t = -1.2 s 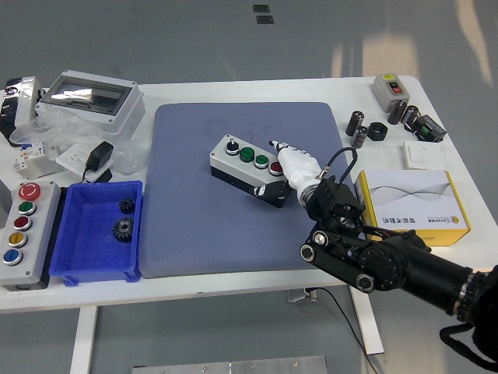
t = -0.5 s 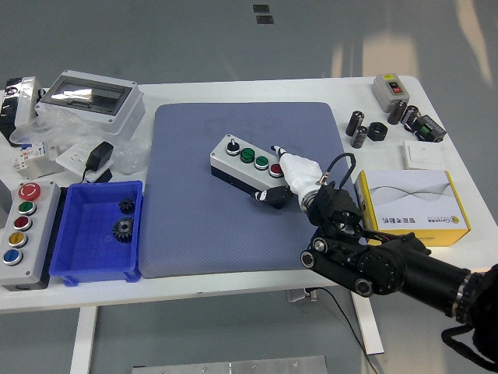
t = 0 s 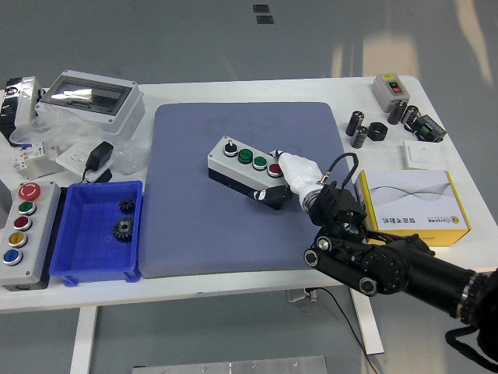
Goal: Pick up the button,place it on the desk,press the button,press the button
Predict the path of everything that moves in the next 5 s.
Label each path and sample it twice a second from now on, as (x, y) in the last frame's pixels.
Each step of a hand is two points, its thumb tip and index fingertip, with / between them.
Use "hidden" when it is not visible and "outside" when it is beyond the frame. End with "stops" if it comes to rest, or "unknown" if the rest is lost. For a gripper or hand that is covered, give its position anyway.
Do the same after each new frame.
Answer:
grey four-button control box: (249, 171) (237, 169) (254, 204) (263, 204) (265, 200) (259, 202) (259, 197) (261, 197) (263, 197) (267, 199) (267, 199)
white and black robot hand: (251, 194)/(269, 154) (244, 192)/(255, 148) (268, 223)/(263, 177) (273, 224)/(272, 180) (276, 220)/(275, 176) (282, 221)/(274, 169) (284, 209)/(276, 161) (286, 208)/(278, 161) (288, 206)/(280, 161) (294, 191)/(286, 151) (309, 161)/(305, 118)

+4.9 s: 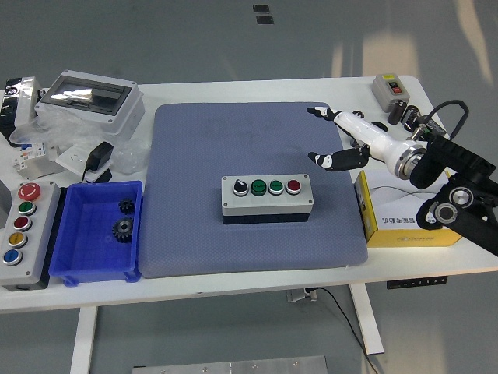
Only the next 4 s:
white and black robot hand: (310, 155)/(307, 110) (305, 185)/(294, 152) (290, 189)/(275, 171) (293, 198)/(275, 188) (293, 194)/(273, 186) (282, 134)/(261, 120) (404, 128)/(403, 79) (471, 116)/(482, 90) (483, 110)/(496, 99)

